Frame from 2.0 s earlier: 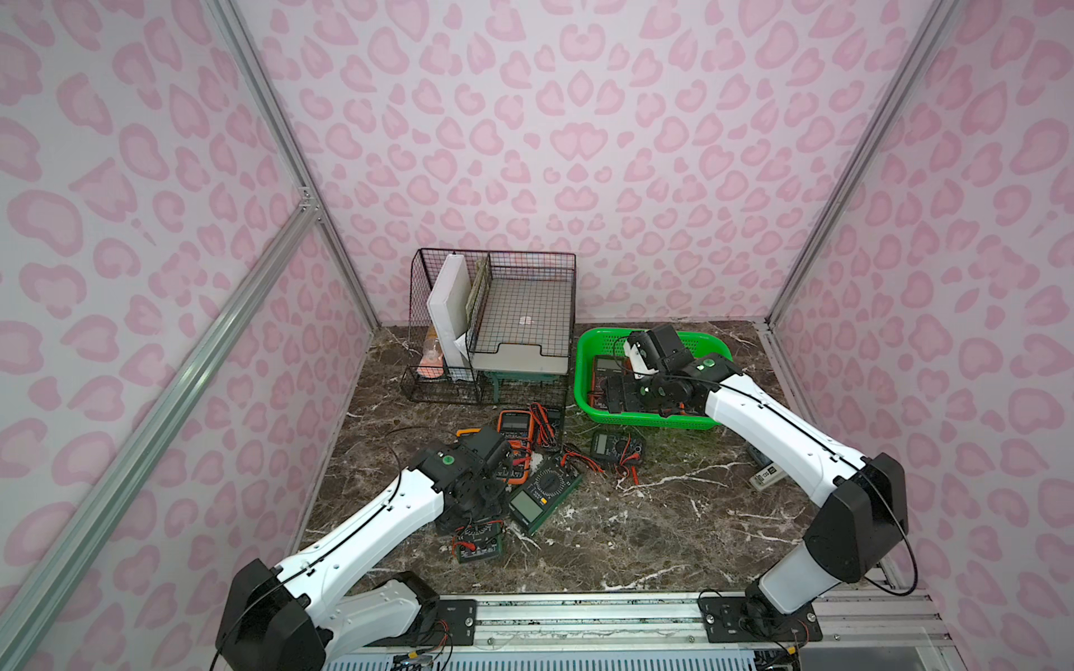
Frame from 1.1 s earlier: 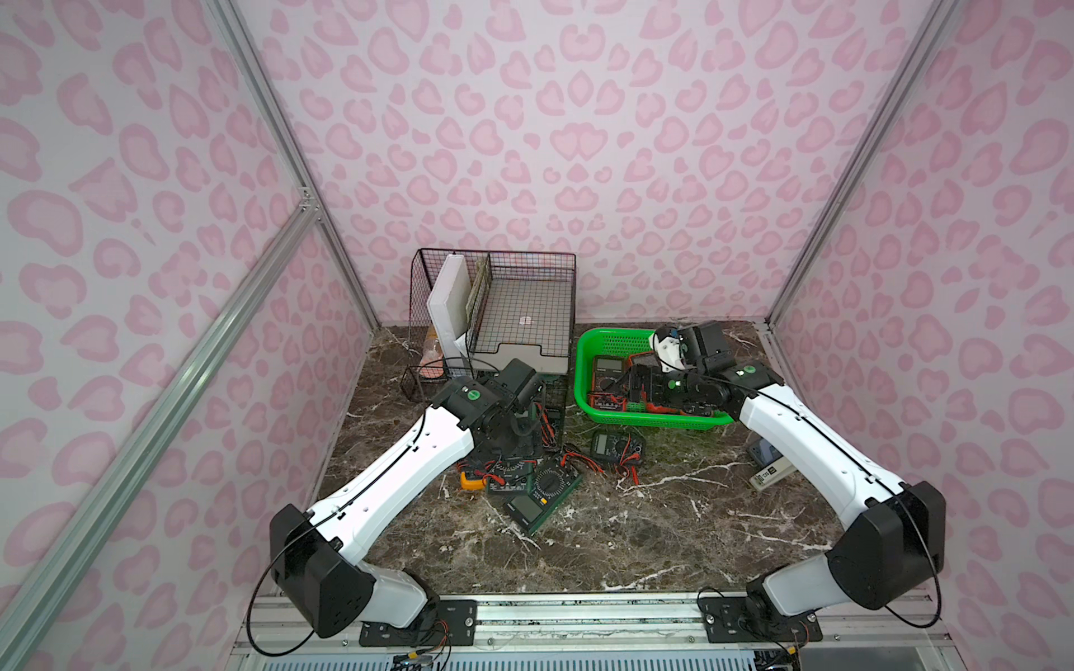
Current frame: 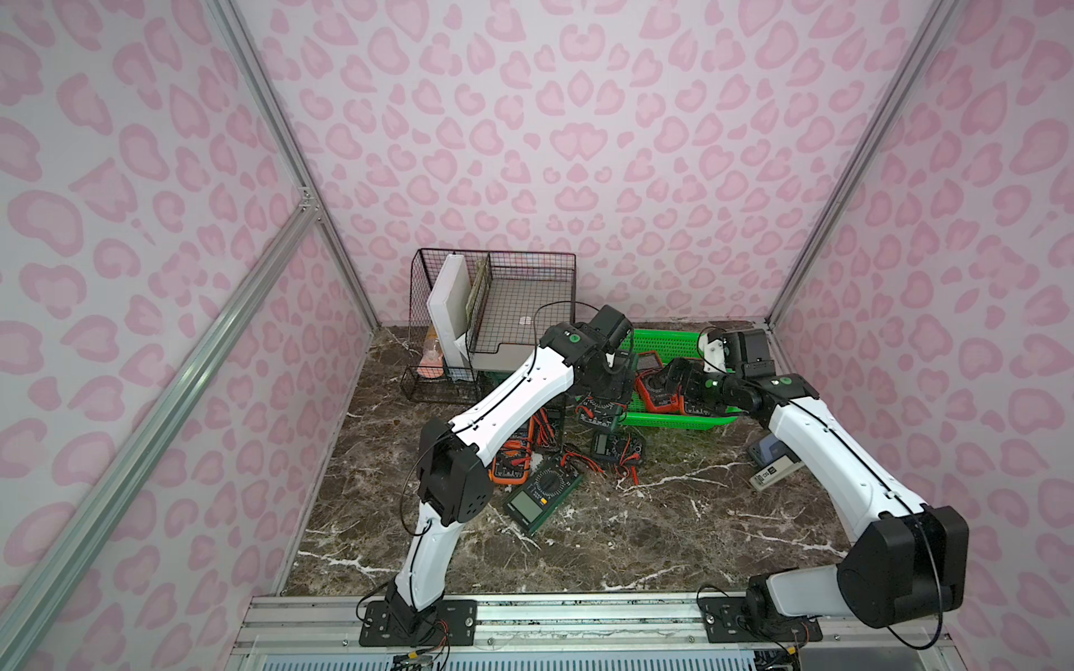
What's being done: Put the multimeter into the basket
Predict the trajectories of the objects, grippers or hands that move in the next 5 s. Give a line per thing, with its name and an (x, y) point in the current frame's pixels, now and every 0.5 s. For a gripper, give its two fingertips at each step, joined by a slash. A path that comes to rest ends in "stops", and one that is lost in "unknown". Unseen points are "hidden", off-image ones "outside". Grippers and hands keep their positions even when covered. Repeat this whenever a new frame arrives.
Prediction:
left gripper: (587, 391)/(626, 396) (592, 387)/(629, 392) (596, 383)/(632, 389) (599, 381)/(634, 386) (597, 379)/(635, 384) (596, 375)/(639, 380) (597, 377)/(640, 382) (560, 414)/(600, 418) (530, 459)/(566, 465) (533, 471)/(567, 481) (544, 467)/(576, 479)
right gripper: (668, 389)/(671, 366) (667, 392)/(671, 369) (667, 394)/(670, 373) (666, 396)/(669, 376) (665, 398)/(668, 378) (665, 402)/(668, 380) (657, 408)/(661, 386) (626, 432)/(628, 409) (604, 447)/(607, 423) (613, 457)/(618, 432) (637, 463)/(643, 437)

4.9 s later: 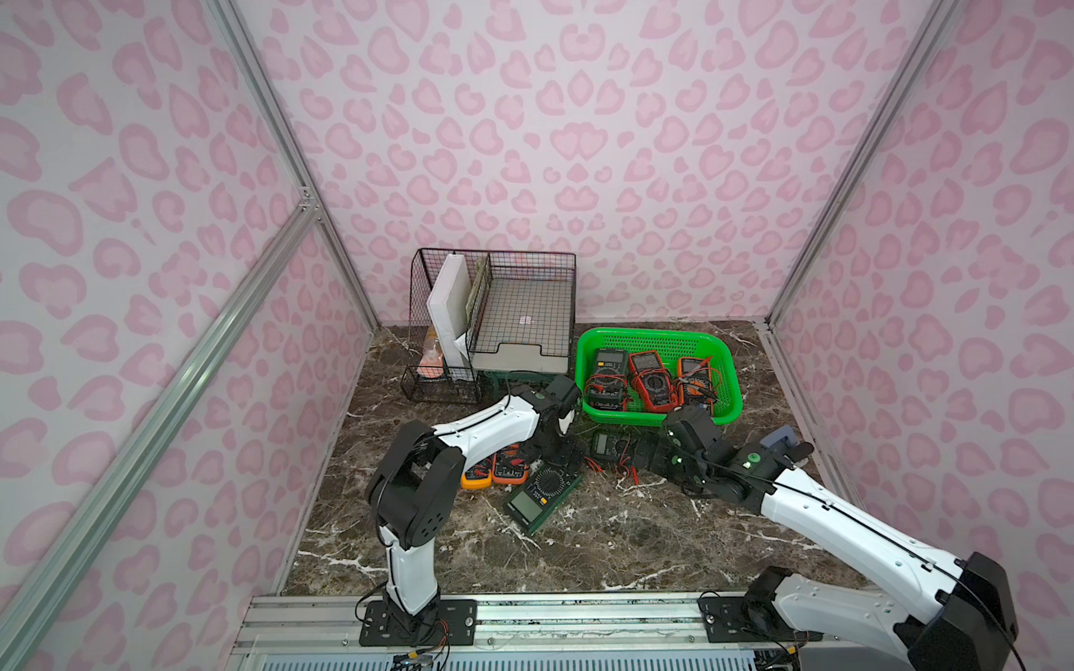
dark green multimeter: (544, 495) (544, 495) (552, 517) (552, 517) (552, 517) (552, 518) stops
left gripper: (542, 466)/(574, 478) (550, 468)/(581, 481) (569, 490)/(601, 497) (542, 476)/(573, 484) (492, 466)/(524, 465) (473, 471)/(507, 466) (470, 472)/(504, 467) (460, 473)/(496, 468) stops
right gripper: (633, 463)/(638, 438) (649, 461)/(656, 436) (638, 450)/(646, 425) (599, 457)/(602, 433) (557, 484)/(547, 463) (555, 511)/(545, 489) (551, 529)/(541, 504) (548, 550)/(543, 515) (550, 550)/(545, 514) (552, 550)/(552, 512) (549, 546)/(555, 507)

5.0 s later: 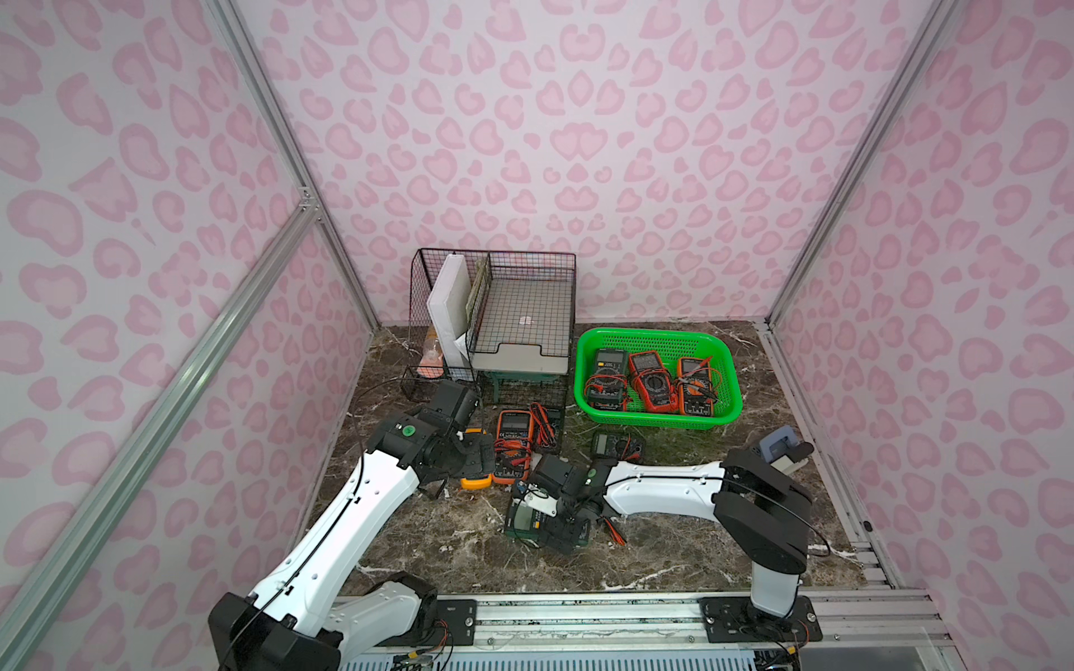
dark green multimeter: (547, 523) (547, 525) (554, 515) (569, 458) (599, 406) (634, 369) (641, 353) (640, 365) (638, 374) stops
left gripper: (456, 471)/(492, 466) (460, 466)/(495, 463) (468, 453)/(503, 450) (480, 436)/(512, 431) (498, 423)/(529, 416) (512, 413)/(544, 404) (517, 416)/(548, 407) (518, 417)/(550, 410) (519, 419)/(550, 413) (519, 419)/(550, 413) (503, 435)/(536, 431)
right gripper: (549, 545)/(555, 507) (550, 547)/(559, 508) (555, 537)/(566, 498) (566, 480)/(584, 446) (591, 424)/(619, 403) (623, 377)/(649, 371) (629, 359)/(657, 358) (628, 368)/(655, 368) (623, 372)/(654, 372) (621, 366)/(650, 365) (611, 369)/(631, 355)

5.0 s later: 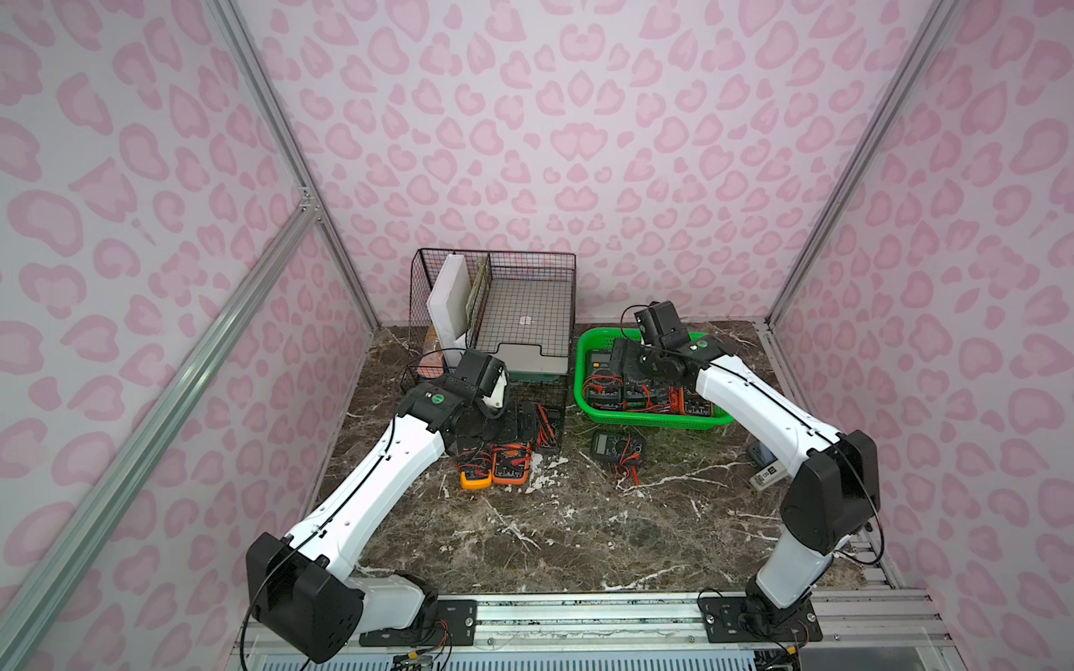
orange multimeter: (513, 446) (513, 446) (513, 446) (513, 446) (513, 446) (512, 448) (513, 452) (510, 454) (530, 452) (561, 425) (593, 403)
left gripper: (502, 436)/(535, 433) (489, 455)/(525, 453) (491, 455)/(530, 455) (493, 456)/(535, 456) (495, 456)/(538, 456) (495, 456)/(536, 456) (494, 458)/(535, 459) (488, 460)/(531, 461) (508, 460)/(552, 463) (541, 433)/(582, 436) (573, 410)/(613, 414)
right gripper: (611, 369)/(629, 354) (596, 412)/(607, 393) (596, 433)/(604, 411) (596, 455)/(601, 430) (596, 458)/(601, 433) (596, 455)/(601, 430) (598, 453)/(604, 427) (608, 445)/(615, 416) (610, 435)/(618, 407) (622, 419)/(634, 392) (631, 406)/(646, 380)

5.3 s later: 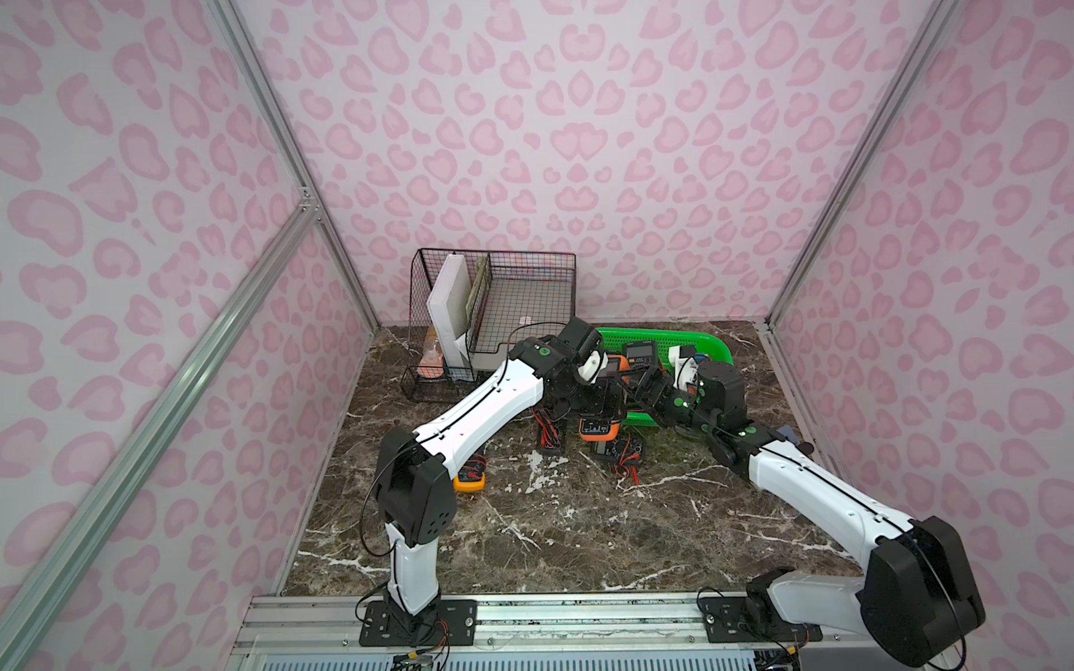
orange multimeter: (604, 399) (613, 399) (622, 393) (636, 387) (664, 380) (692, 373) (700, 371) (700, 373) stops
left gripper: (584, 406)/(624, 409) (592, 406)/(633, 409) (601, 398)/(640, 401) (604, 391)/(642, 394) (596, 387)/(635, 390) (584, 392)/(622, 396) (572, 409)/(609, 412) (557, 418)/(593, 420) (542, 426)/(579, 427) (535, 432)/(572, 434) (509, 447)/(546, 448)
right gripper: (631, 403)/(648, 376) (634, 396)/(649, 369) (642, 391)/(654, 365) (655, 385)/(665, 360) (683, 375)/(693, 353) (709, 364)/(717, 344) (716, 358)/(723, 339) (708, 355)/(714, 336) (700, 350)/(706, 331) (706, 339)/(716, 320) (681, 351)/(691, 331)

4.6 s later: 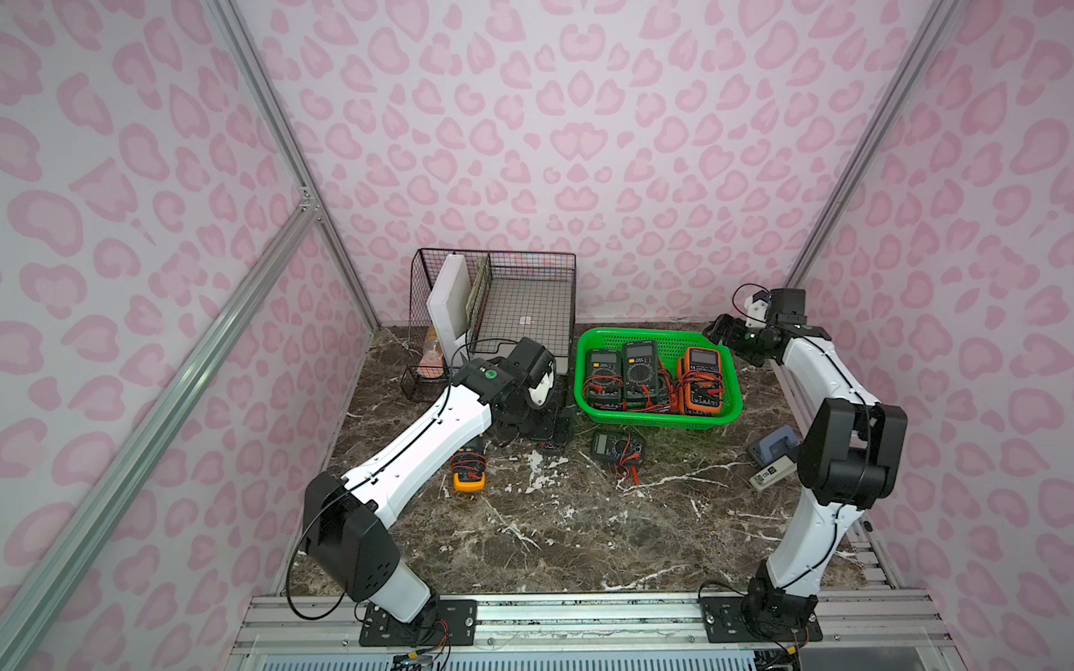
yellow multimeter: (470, 461) (470, 461) (470, 461) (470, 461) (470, 461) (470, 461) (471, 461) (476, 460) (472, 463) (484, 447) (507, 431)
left gripper: (534, 433)/(571, 434) (505, 450)/(542, 450) (482, 463)/(519, 463) (480, 466)/(516, 466) (480, 465)/(518, 465) (474, 464)/(515, 463) (458, 464)/(508, 462) (456, 467)/(504, 463) (452, 471)/(499, 466) (466, 457)/(511, 452) (487, 442)/(534, 436)
right gripper: (708, 337)/(718, 319) (677, 353)/(687, 333) (647, 382)/(656, 360) (612, 430)/(618, 404) (602, 453)/(607, 427) (602, 462)/(607, 436) (604, 460)/(609, 433) (605, 459)/(610, 431) (607, 458)/(612, 430) (625, 452)/(630, 423) (646, 437)/(653, 412)

